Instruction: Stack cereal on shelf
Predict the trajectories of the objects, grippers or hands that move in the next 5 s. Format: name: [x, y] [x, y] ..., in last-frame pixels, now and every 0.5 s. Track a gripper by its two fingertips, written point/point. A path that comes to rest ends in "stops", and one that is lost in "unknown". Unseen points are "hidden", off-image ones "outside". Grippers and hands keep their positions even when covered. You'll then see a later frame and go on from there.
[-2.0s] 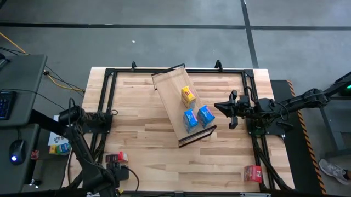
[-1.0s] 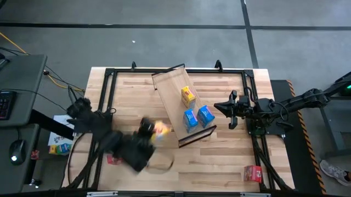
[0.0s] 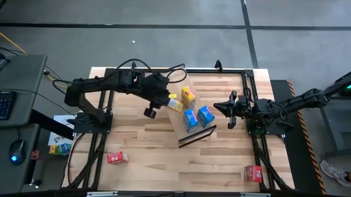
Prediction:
yellow cereal box: [174, 105] [168, 101] [171, 106] [172, 110] [172, 108] [172, 106] stops
robot's left gripper: [169, 99]/[167, 103] [165, 98]/[164, 101] [168, 104]/[165, 107] [169, 108]/[167, 112] [169, 105]/[167, 108] [169, 103]/[167, 106] [172, 103]/[168, 109] [172, 100]/[169, 106] [172, 101]/[168, 108] [171, 101]/[168, 108] [174, 100]/[170, 107]

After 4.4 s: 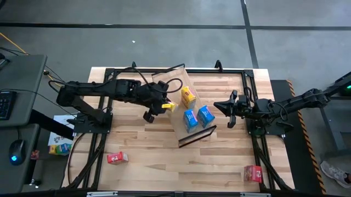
yellow cereal box: [169, 106] [172, 105] [174, 104] [175, 103] [175, 102] [175, 100] stops
robot's left gripper: [170, 100]/[167, 107] [174, 100]/[170, 107] [176, 99]/[172, 106] [176, 99]/[173, 106] [176, 93]/[174, 101] [176, 92]/[174, 101] [175, 88]/[172, 100] [166, 74]/[168, 86] [172, 80]/[172, 81] [173, 87]/[173, 87] [171, 88]/[171, 88]

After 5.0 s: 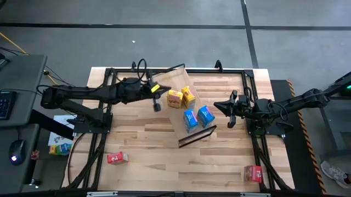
robot's left gripper: [171, 88]/[171, 88] [167, 109]/[167, 109] [169, 109]/[169, 109] [170, 102]/[170, 102] [169, 96]/[169, 96] [169, 86]/[169, 86] [175, 85]/[175, 85] [178, 88]/[178, 88] [178, 87]/[178, 87] [180, 90]/[180, 90] [180, 91]/[180, 91]

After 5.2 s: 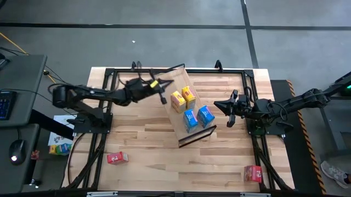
robot's left gripper: [174, 81]/[174, 81] [151, 90]/[151, 90] [138, 95]/[138, 95] stops
robot's right gripper: [214, 103]/[214, 102] [214, 103]/[214, 102] [214, 102]/[214, 101] [215, 98]/[215, 98] [212, 95]/[212, 93] [205, 102]/[208, 91] [226, 141]/[237, 138] [243, 171]/[259, 170] [246, 177]/[261, 177] [251, 177]/[266, 177] [248, 177]/[263, 177]

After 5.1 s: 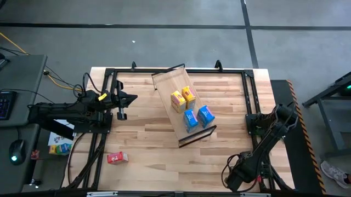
red cereal box: [253, 174] hidden hidden hidden [198, 149] [176, 86] [182, 72] [183, 79] [183, 81] [183, 82] [180, 83]
robot's right gripper: [248, 176]/[263, 176] [238, 172]/[251, 171] [244, 172]/[256, 172] [244, 178]/[250, 176] [188, 169]/[191, 163] [181, 76]/[186, 73] [183, 74]/[188, 71] [182, 79]/[187, 77] [182, 82]/[186, 80] [181, 85]/[186, 82] [177, 88]/[184, 84]

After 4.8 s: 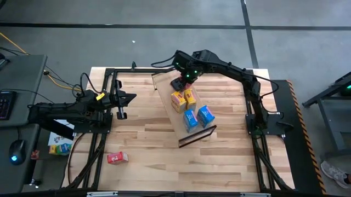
robot's right gripper: [179, 87]/[185, 84] [176, 87]/[183, 82] [178, 85]/[185, 80] [179, 81]/[185, 75] [187, 83]/[192, 77] [168, 78]/[169, 74] [166, 84]/[166, 83] [167, 82]/[167, 82] [169, 80]/[169, 80] [170, 77]/[170, 77] [170, 80]/[170, 80]

